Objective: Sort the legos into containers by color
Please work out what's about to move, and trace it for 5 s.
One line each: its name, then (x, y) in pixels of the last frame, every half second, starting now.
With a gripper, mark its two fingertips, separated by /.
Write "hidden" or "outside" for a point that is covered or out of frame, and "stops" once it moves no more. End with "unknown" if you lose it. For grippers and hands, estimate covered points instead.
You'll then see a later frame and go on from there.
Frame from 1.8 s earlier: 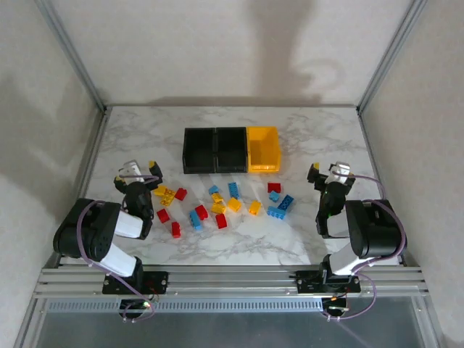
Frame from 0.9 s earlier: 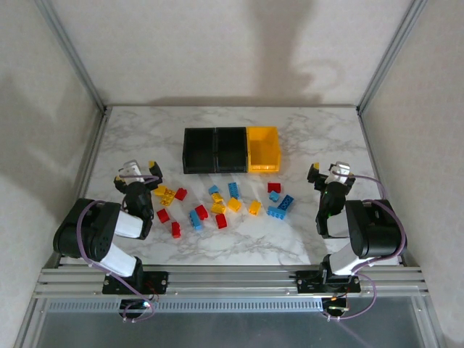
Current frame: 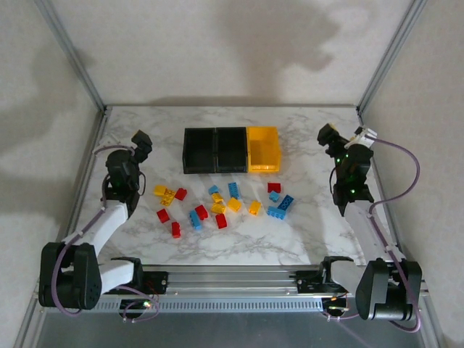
red lego brick: (274, 187) (274, 187) (274, 187) (274, 187) (273, 186) hidden hidden hidden hidden (258, 144) (258, 144)
robot's left gripper: (120, 149)/(138, 133) (167, 166)/(183, 156) (185, 176)/(201, 169) (186, 178)/(203, 170) (187, 178)/(203, 171) (184, 179)/(201, 170) (178, 179)/(194, 169) (176, 181)/(192, 171) (175, 182)/(192, 172) (174, 183)/(190, 172) (167, 194)/(185, 183)
robot's right gripper: (330, 126)/(350, 139) (296, 161)/(312, 168) (273, 183)/(290, 187) (266, 185)/(282, 188) (268, 184)/(279, 185) (260, 150)/(271, 152) (257, 144)/(267, 145) (257, 136)/(267, 138) (254, 135)/(267, 138) (255, 129)/(269, 133) (241, 168)/(255, 167)

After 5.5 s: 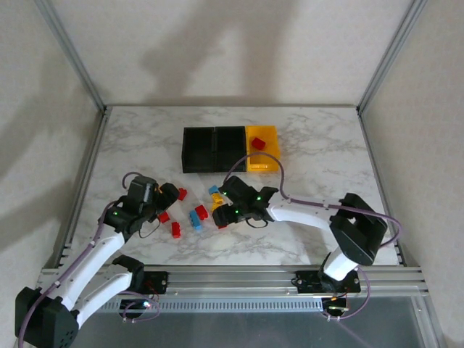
red lego brick: (221, 220) hidden hidden hidden (257, 152) stops
robot's left gripper: (159, 206)/(173, 192) (160, 210)/(174, 196) (163, 210)/(177, 196) (183, 203)/(197, 190) (194, 196)/(208, 184) (193, 195)/(208, 183) (187, 198)/(202, 186) (169, 201)/(185, 189) (153, 210)/(167, 198) (155, 218)/(165, 210) (160, 210)/(167, 205)
robot's right gripper: (218, 219)/(233, 213) (213, 223)/(225, 218) (217, 214)/(225, 211) (245, 160)/(254, 160) (257, 148)/(265, 149) (253, 148)/(264, 149) (254, 142)/(266, 143) (241, 162)/(253, 161) (233, 179)/(244, 177) (234, 179)/(245, 177) (237, 179)/(248, 177)

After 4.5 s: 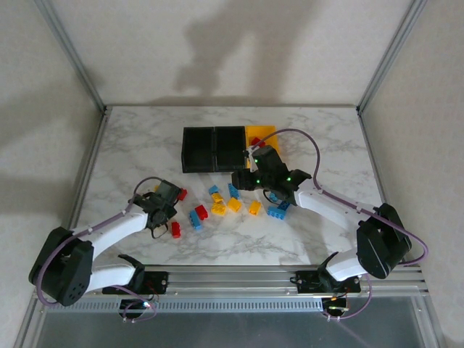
robot's left gripper: (155, 218)/(165, 210) (161, 210)/(167, 205) (196, 177)/(203, 173) (243, 154)/(250, 151) (261, 149)/(268, 146) (265, 150)/(272, 148) (261, 153)/(274, 149) (246, 140)/(261, 136) (207, 172)/(223, 167) (168, 209)/(181, 204) (163, 227)/(175, 221)
robot's right gripper: (234, 179)/(245, 177) (237, 179)/(249, 177) (262, 182)/(275, 183) (278, 181)/(291, 184) (283, 183)/(296, 186) (287, 184)/(301, 188) (286, 184)/(301, 189) (277, 179)/(292, 183) (254, 183)/(268, 184) (245, 187)/(258, 186) (244, 187)/(257, 187)

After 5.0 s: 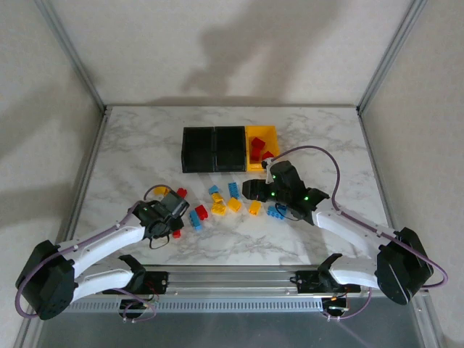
red lego brick: (175, 229) (177, 227) (183, 219) (209, 188) (240, 164) (254, 155) stops
robot's left gripper: (163, 227)/(175, 222) (168, 228)/(178, 223) (178, 214)/(182, 212) (206, 184)/(211, 182) (240, 159)/(244, 157) (259, 149)/(264, 148) (257, 150)/(268, 148) (252, 137)/(265, 134) (209, 161)/(223, 156) (152, 194)/(166, 183) (148, 202)/(162, 190)
robot's right gripper: (244, 187)/(257, 187) (244, 188)/(257, 188) (245, 187)/(258, 187) (264, 176)/(277, 178) (271, 178)/(284, 182) (277, 179)/(290, 183) (279, 180)/(293, 184) (276, 180)/(290, 184) (253, 177)/(267, 177) (209, 201)/(221, 197) (195, 209)/(206, 204)

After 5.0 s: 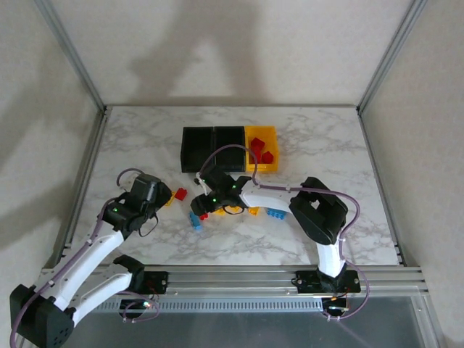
red lego brick: (202, 212) (202, 212) (204, 212) (206, 213) (208, 213) (210, 209) (223, 182) (257, 148) (263, 135) (264, 142) hidden
robot's left gripper: (148, 202)/(162, 190) (148, 206)/(162, 194) (150, 206)/(163, 194) (152, 206)/(165, 194) (152, 206)/(166, 194) (156, 204)/(169, 192) (174, 193)/(185, 183) (194, 185)/(206, 176) (194, 184)/(206, 176) (189, 186)/(202, 177) (172, 192)/(187, 180)
robot's right gripper: (195, 209)/(206, 204) (194, 211)/(204, 206) (197, 207)/(206, 203) (200, 209)/(211, 204) (201, 211)/(211, 207) (202, 206)/(208, 203) (216, 175)/(223, 174) (256, 141)/(262, 142) (262, 126)/(270, 127) (262, 125)/(273, 126) (245, 136)/(257, 136)

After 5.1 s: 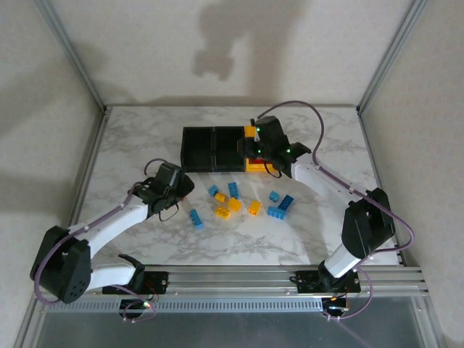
red lego brick: (181, 194) (181, 194) hidden hidden hidden hidden hidden hidden hidden hidden (254, 153)
robot's left gripper: (172, 196)/(187, 184) (178, 193)/(191, 179) (177, 196)/(189, 182) (177, 196)/(189, 182) (177, 199)/(189, 184) (176, 203)/(187, 190) (176, 203)/(184, 194) (194, 174)/(202, 166) (237, 156)/(245, 150) (256, 148)/(266, 141) (252, 150)/(265, 142)
robot's right gripper: (242, 145)/(254, 145) (251, 158)/(263, 158) (255, 156)/(267, 156) (254, 156)/(267, 156) (255, 160)/(267, 161) (256, 159)/(268, 159) (256, 158)/(268, 159) (259, 160)/(272, 161) (270, 168)/(283, 170) (276, 168)/(288, 170) (279, 166)/(293, 169)

